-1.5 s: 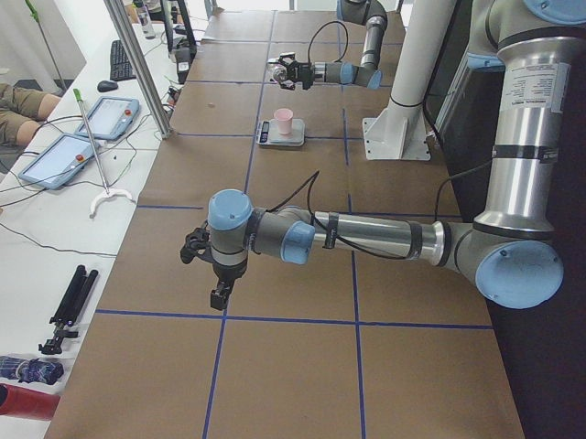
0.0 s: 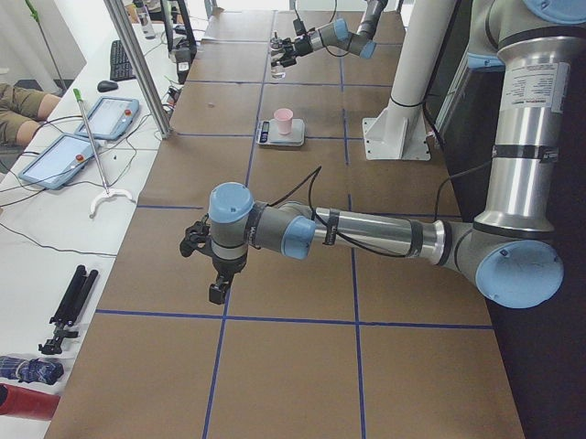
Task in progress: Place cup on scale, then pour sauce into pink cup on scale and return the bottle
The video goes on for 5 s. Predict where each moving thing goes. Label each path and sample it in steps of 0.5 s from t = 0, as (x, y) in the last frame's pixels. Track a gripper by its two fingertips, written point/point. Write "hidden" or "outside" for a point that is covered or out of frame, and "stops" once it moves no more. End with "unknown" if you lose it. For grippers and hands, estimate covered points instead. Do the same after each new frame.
robot's right gripper: (272, 66)/(270, 56) (273, 60)/(273, 53) (274, 59)/(275, 52) (274, 63)/(275, 56) (275, 66)/(276, 59) (276, 69)/(277, 62) (277, 69)/(277, 62) (277, 70)/(277, 62) stops

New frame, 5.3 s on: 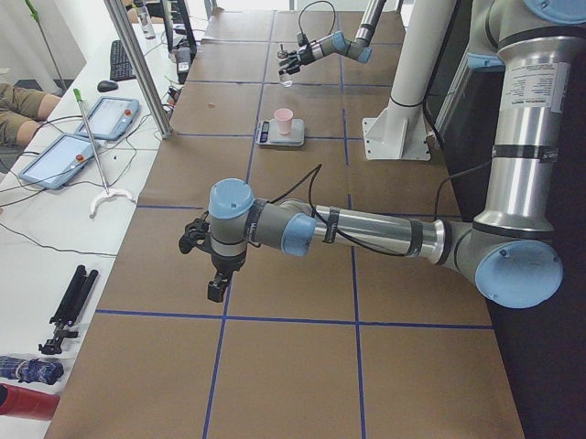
robot's right gripper: (280, 74)/(279, 66) (282, 75)/(281, 64) (282, 74)/(280, 62) (283, 72)/(281, 61) (284, 72)/(283, 60) (288, 72)/(286, 60) (295, 70)/(292, 59) (304, 60)/(300, 50) (308, 47)/(303, 38) (304, 41)/(299, 33) (294, 28)/(289, 21)

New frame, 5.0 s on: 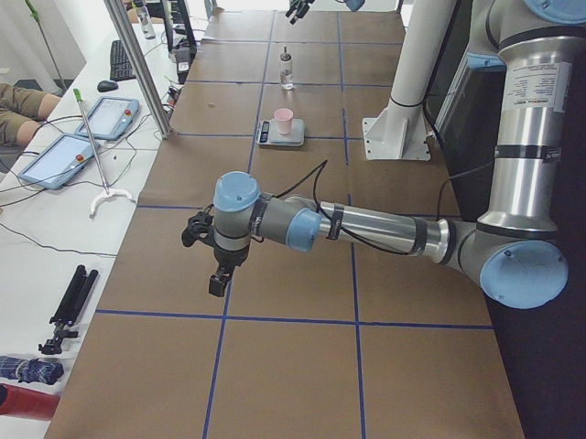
robot's left gripper: (221, 294)/(237, 267) (220, 292)/(237, 265) (232, 298)/(246, 270) (240, 304)/(254, 275) (254, 318)/(270, 289) (260, 324)/(275, 294) (261, 344)/(278, 313) (262, 350)/(278, 318) (264, 350)/(279, 317) (266, 343)/(274, 309) (265, 341)/(272, 307)
robot's right gripper: (294, 28)/(289, 21) (286, 10)/(283, 6) (292, 12)/(290, 8) (294, 8)/(291, 2) (301, 1)/outside (304, 6)/outside (305, 6)/(306, 0) (303, 4)/outside (301, 4)/outside stops

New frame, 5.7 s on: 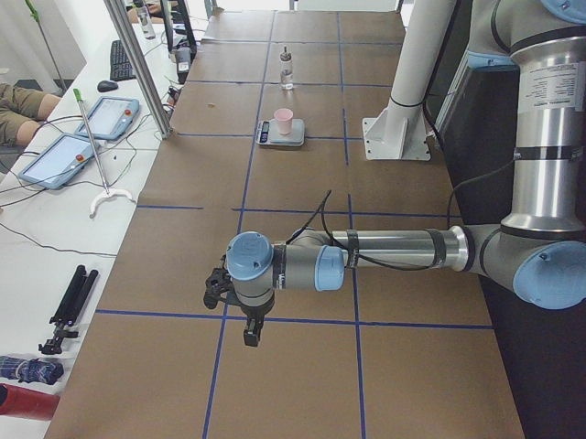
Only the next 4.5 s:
robot's left gripper: (257, 337)/(265, 303) (255, 337)/(264, 303) (255, 337)/(263, 303) (255, 337)/(263, 303) (253, 335)/(262, 301) (248, 326)/(258, 292) stops

